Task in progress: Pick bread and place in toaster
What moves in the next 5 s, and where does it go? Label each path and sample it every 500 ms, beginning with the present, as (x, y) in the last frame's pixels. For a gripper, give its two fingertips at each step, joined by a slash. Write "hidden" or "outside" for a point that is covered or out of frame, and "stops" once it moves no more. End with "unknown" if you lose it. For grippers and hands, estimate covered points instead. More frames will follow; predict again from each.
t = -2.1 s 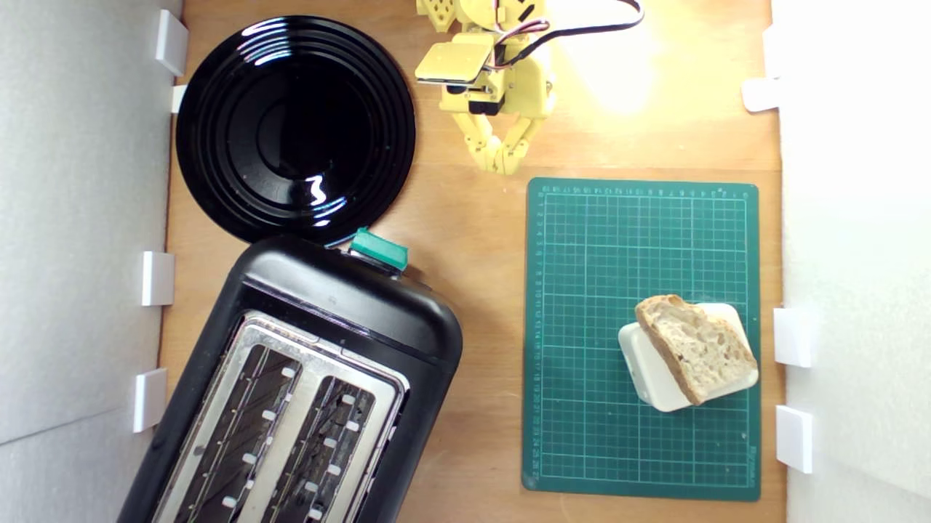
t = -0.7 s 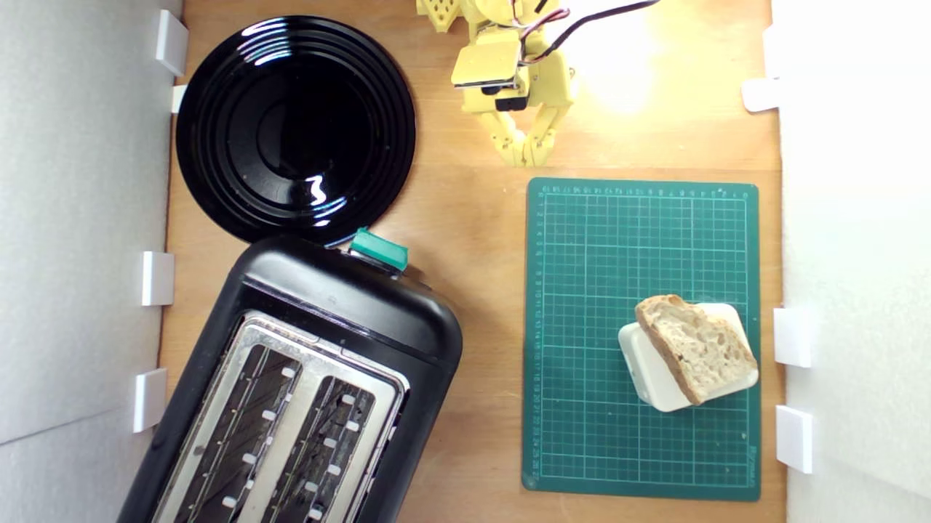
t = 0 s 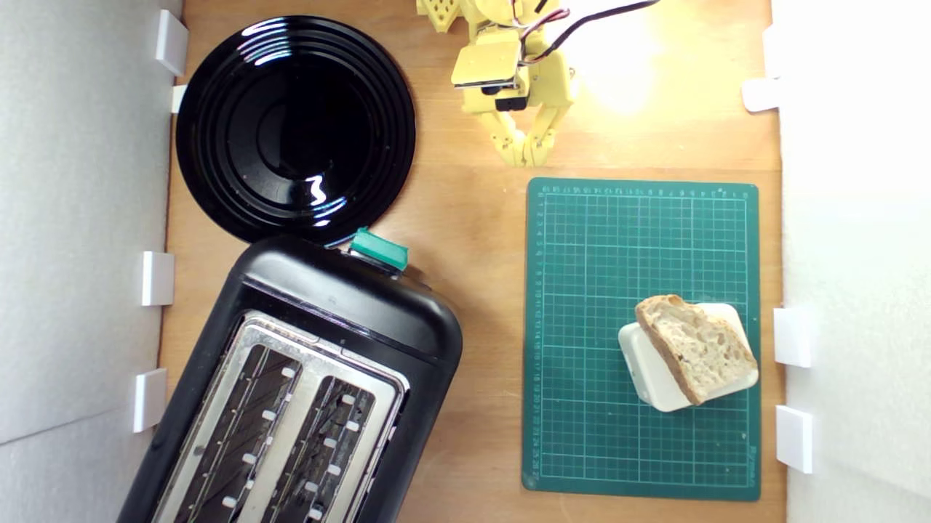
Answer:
robot's right gripper: (536, 166)/(530, 164) (536, 166)/(530, 164) (536, 166)/(530, 164) (536, 166)/(531, 164) (536, 166)/(531, 164) (535, 164)/(530, 163) (536, 173)/(531, 172) (565, 213)/(560, 212) (577, 226)/(573, 225) (584, 223)/(579, 223) (584, 215)/(581, 214)

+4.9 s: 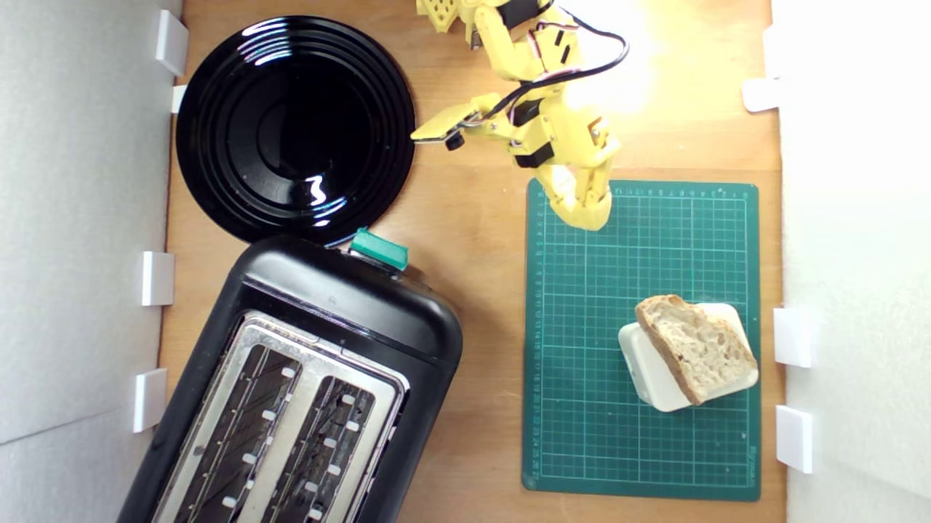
robot's right gripper: (591, 215)/(587, 215) (592, 204)/(588, 204) (598, 220)/(595, 220) (630, 246)/(611, 245) (654, 255)/(615, 256) (663, 255)/(619, 256) (673, 278)/(629, 278) (680, 293)/(639, 291) (673, 304)/(633, 300) (679, 305)/(636, 302) (690, 310)/(645, 310)

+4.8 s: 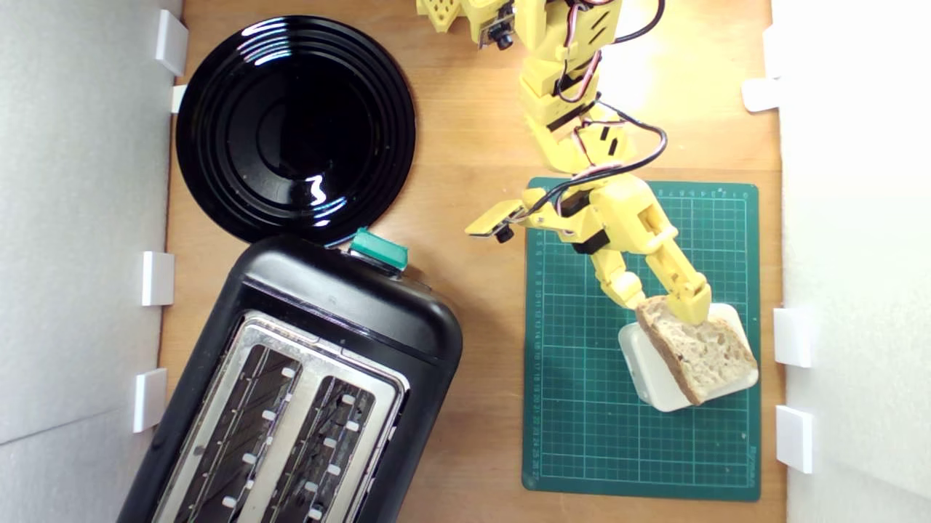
slice of bread: (695, 349) (695, 349) (695, 349) (697, 349) (704, 352) (708, 354) (730, 368) (742, 371) (738, 357) (688, 354) (604, 348)
robot's right gripper: (683, 308)/(639, 306) (690, 313)/(645, 311) (695, 314)/(649, 315) (687, 312)/(652, 312) (671, 302)/(654, 302) (670, 302)/(654, 302) (692, 330)/(673, 328) (719, 344)/(694, 341) (720, 326)/(688, 338) (630, 324)/(594, 335) (613, 316)/(563, 324)

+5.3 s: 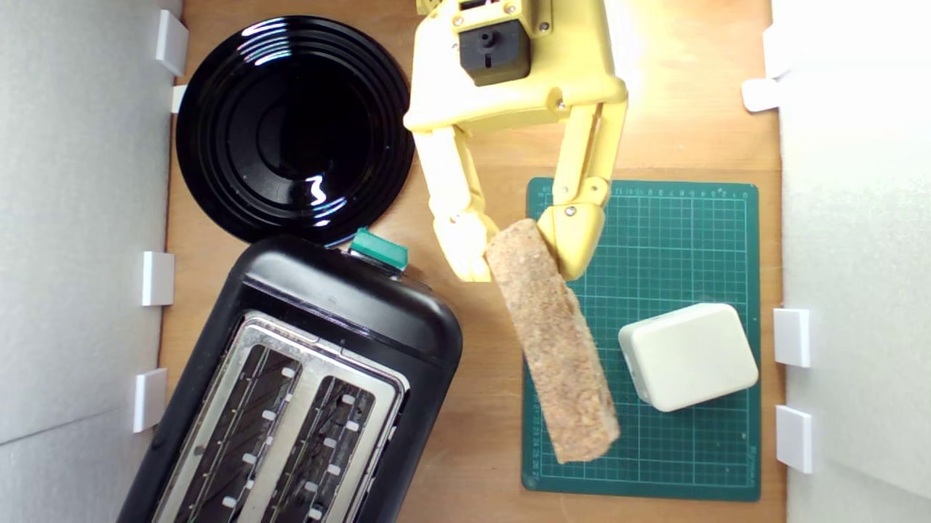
slice of bread: (553, 338) (406, 344) (294, 340) (231, 343) (256, 307) (231, 311) (228, 338) (231, 362) (244, 384) (231, 381) (241, 401)
robot's right gripper: (561, 321)/(510, 320) (423, 327)/(375, 313) (315, 324)/(271, 303) (255, 325)/(214, 298) (272, 279)/(237, 251) (248, 279)/(213, 250) (235, 313)/(201, 282) (242, 340)/(209, 310) (262, 361)/(229, 333) (243, 359)/(212, 330) (248, 368)/(218, 340)

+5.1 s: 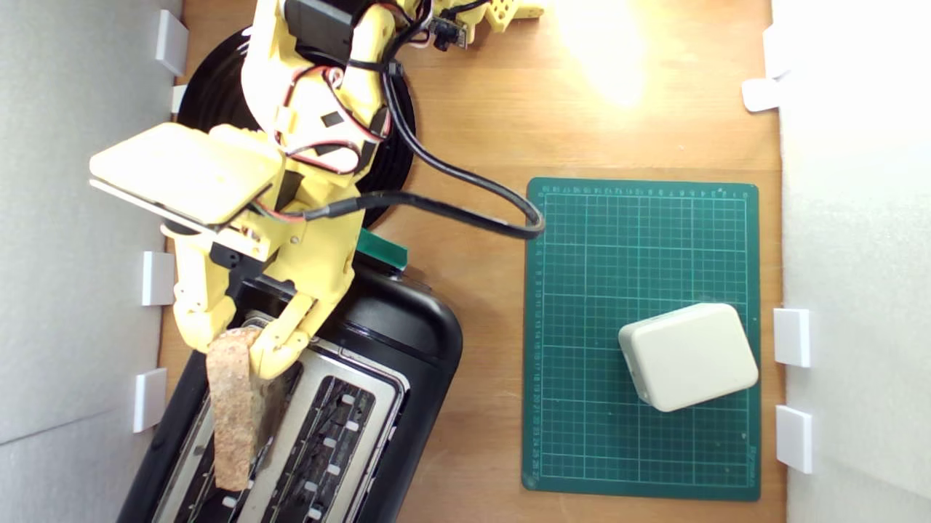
slice of bread: (243, 405) (247, 413) (252, 416) (256, 419) stops
robot's right gripper: (258, 378)/(228, 351) (282, 390)/(255, 364) (310, 411)/(267, 369) (313, 411)/(257, 366) (344, 304)/(251, 264) (612, 257)/(530, 246) (579, 224)/(547, 208) (543, 187)/(530, 180) (529, 178)/(524, 175) (520, 169)/(518, 168) (505, 167)/(504, 167)

